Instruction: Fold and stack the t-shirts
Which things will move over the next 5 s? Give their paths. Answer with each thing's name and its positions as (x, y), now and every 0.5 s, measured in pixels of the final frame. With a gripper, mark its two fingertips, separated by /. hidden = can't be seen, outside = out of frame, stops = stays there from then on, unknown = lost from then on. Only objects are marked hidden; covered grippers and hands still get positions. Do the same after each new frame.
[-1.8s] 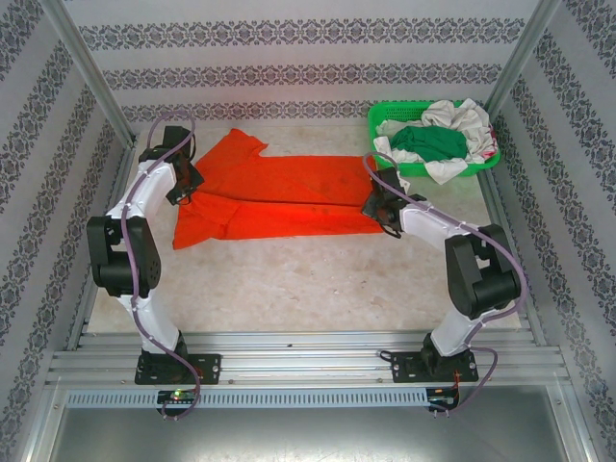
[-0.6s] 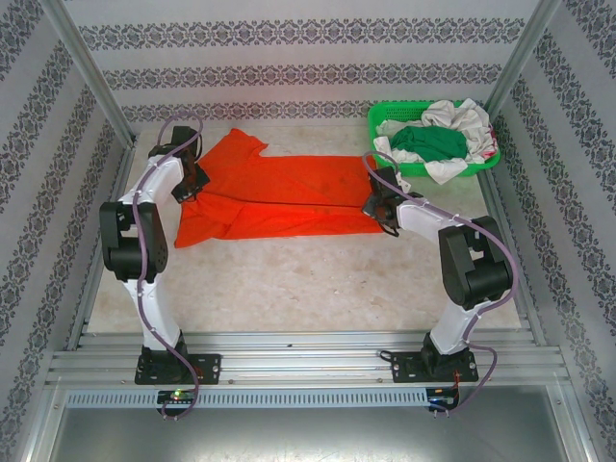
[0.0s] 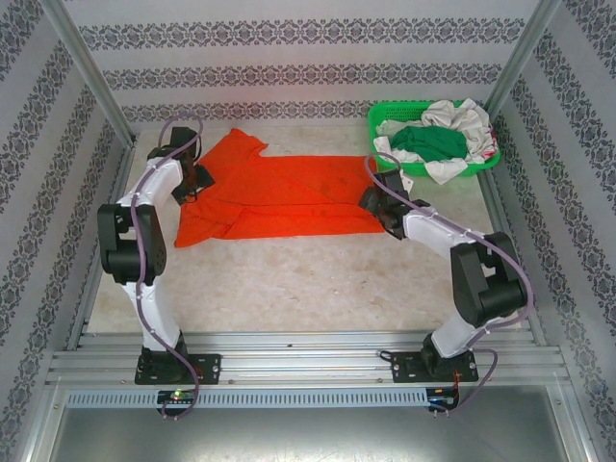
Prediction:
orange t-shirt: (274, 193) (274, 193) (275, 193) (276, 193) (277, 193) (278, 193) (281, 210) (284, 222) stops
robot's left gripper: (186, 197)/(204, 185) (173, 241)/(192, 225) (176, 253)/(184, 244) (172, 247)/(178, 240) (169, 244)/(179, 232) (188, 238)/(199, 225) (186, 255)/(198, 241) (186, 256)/(202, 238) (213, 254)/(227, 239) stops
robot's right gripper: (369, 199)/(389, 209) (327, 218)/(345, 221) (335, 229)/(347, 232) (348, 226)/(357, 229) (350, 223)/(362, 227) (338, 214)/(348, 217) (350, 235)/(360, 238) (343, 237)/(357, 240) (353, 230)/(367, 234) (351, 232)/(365, 238) (350, 232)/(364, 238)

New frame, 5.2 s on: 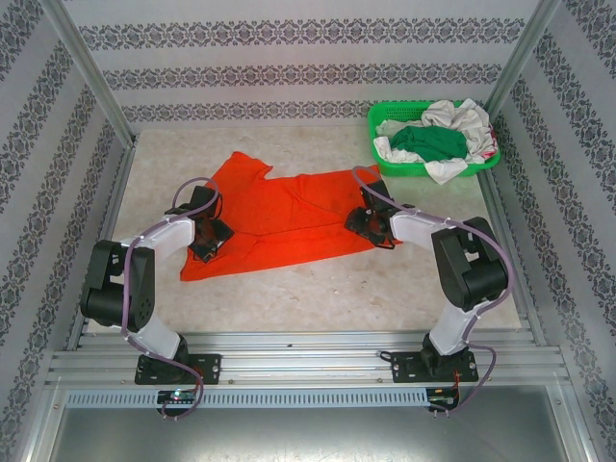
orange t-shirt: (285, 218) (287, 214) (287, 221) (288, 228) (288, 233) (288, 233) (288, 233) (287, 233) stops
robot's left gripper: (211, 252)/(225, 238) (209, 252)/(224, 238) (200, 263)/(215, 248) (193, 221)/(210, 205) (207, 190)/(218, 182) (220, 182)/(230, 176) (225, 184)/(225, 184) (225, 184)/(225, 184) (222, 184)/(222, 184) (219, 186)/(219, 186) (214, 188)/(214, 188)
robot's right gripper: (352, 224)/(366, 231) (363, 212)/(377, 220) (367, 243)/(382, 251) (365, 220)/(382, 227) (351, 219)/(368, 225) (350, 220)/(367, 225) (350, 219)/(367, 225) (338, 209)/(354, 213) (309, 239)/(324, 242) (303, 241)/(319, 244) (371, 188)/(385, 194)

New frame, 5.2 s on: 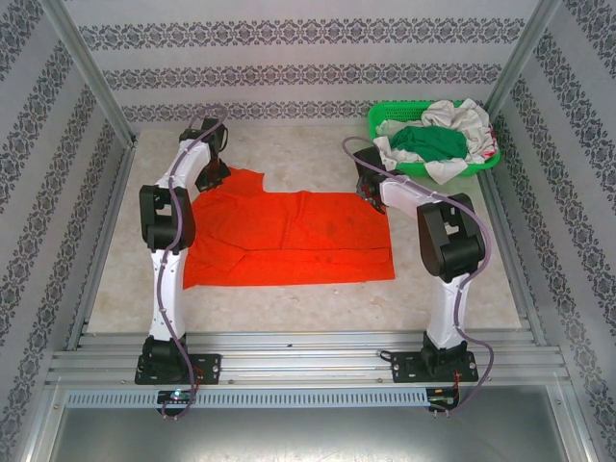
robot's left gripper: (210, 187)/(210, 187) (210, 187)/(210, 187) (210, 186)/(210, 186) (211, 186)/(211, 186) (205, 185)/(205, 185) (205, 183)/(205, 183) (204, 182)/(204, 182) (202, 176)/(202, 176) (194, 178)/(194, 178) (196, 185)/(196, 185) (196, 185)/(196, 185)
robot's right gripper: (370, 189)/(383, 193) (376, 189)/(387, 193) (374, 187)/(384, 191) (372, 187)/(383, 190) (372, 189)/(383, 193) (376, 193)/(376, 193) (374, 196)/(374, 196) (357, 188)/(366, 192) (344, 216)/(353, 220) (342, 224)/(352, 229) (360, 185)/(372, 192)

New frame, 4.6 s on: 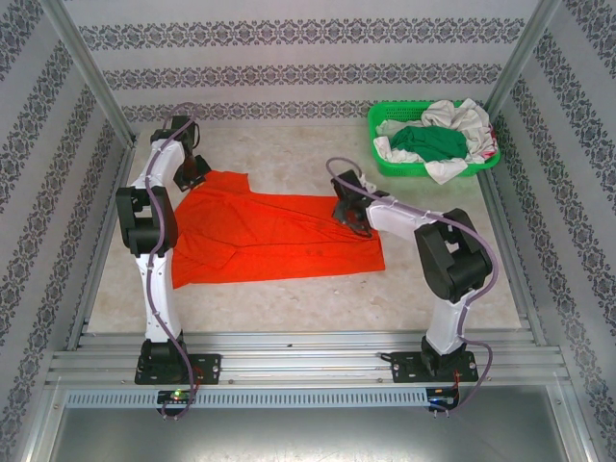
orange t-shirt: (271, 234) (272, 234) (272, 233) (272, 233) (272, 231) (273, 230) (271, 238) (270, 245) (270, 250) stops
robot's left gripper: (196, 185)/(196, 185) (196, 185)/(196, 185) (197, 185)/(197, 185) (197, 186)/(197, 186) (196, 179)/(196, 179) (192, 172)/(192, 172) (189, 191)/(189, 191) (185, 223)/(185, 223) (181, 236)/(181, 236) (182, 251)/(182, 251) (180, 256)/(180, 256)
robot's right gripper: (343, 212)/(356, 218) (361, 189)/(373, 196) (364, 193)/(373, 199) (368, 196)/(368, 196) (368, 182)/(368, 182) (369, 179)/(369, 179) (374, 192)/(374, 192) (376, 205)/(376, 205) (376, 212)/(376, 212) (377, 223)/(377, 223) (372, 223)/(372, 223)

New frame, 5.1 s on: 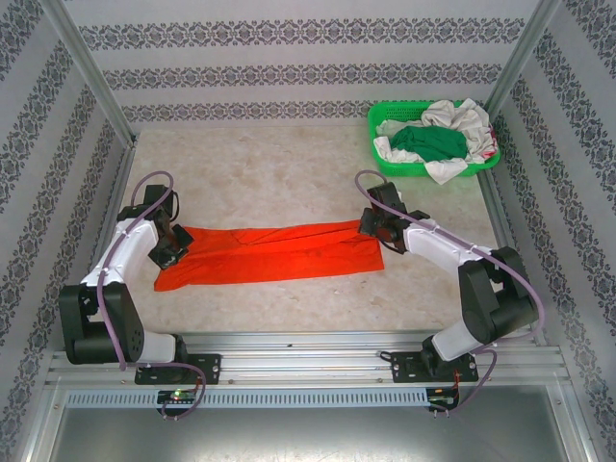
orange t-shirt: (269, 254) (269, 254) (272, 250) (275, 246) (269, 253) (269, 253) (269, 254) (269, 256) (269, 258) (270, 258) (269, 237)
robot's left gripper: (180, 256)/(180, 256) (183, 259)/(183, 259) (183, 247)/(183, 247) (182, 235)/(182, 235) (184, 254)/(184, 254) (184, 256)/(184, 256) (182, 251)/(182, 251) (185, 276)/(185, 276) (176, 284)/(189, 270) (185, 277)/(193, 268) (192, 228)/(200, 219)
robot's right gripper: (372, 223)/(372, 223) (372, 231)/(372, 231) (368, 220)/(368, 220) (367, 185)/(367, 185) (373, 222)/(373, 222) (372, 229)/(372, 229) (369, 233)/(369, 233) (368, 233)/(368, 233) (357, 218)/(376, 223) (316, 220)/(335, 222) (319, 235)/(336, 238)

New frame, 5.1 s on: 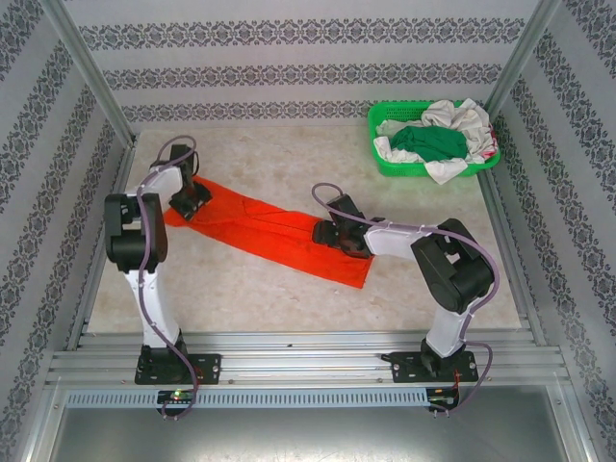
orange t-shirt: (269, 232) (268, 231) (267, 231) (267, 230) (301, 224) (327, 216) (334, 214) (326, 216) (313, 220) (306, 219) (301, 217)
robot's left gripper: (192, 216)/(203, 205) (187, 196)/(211, 176) (168, 233)/(195, 210) (162, 267)/(189, 242) (165, 262)/(191, 237) (200, 244)/(230, 225) (293, 238)/(315, 233) (317, 258)/(325, 256) (290, 262)/(299, 260) (281, 261)/(291, 259) (275, 253)/(289, 248)
robot's right gripper: (318, 235)/(334, 239) (299, 245)/(318, 246) (259, 189)/(276, 185) (227, 199)/(240, 198) (271, 185)/(286, 188) (319, 169)/(334, 175) (344, 160)/(361, 168) (360, 189)/(378, 196) (333, 192)/(349, 196) (321, 184)/(331, 188) (318, 184)/(334, 187)

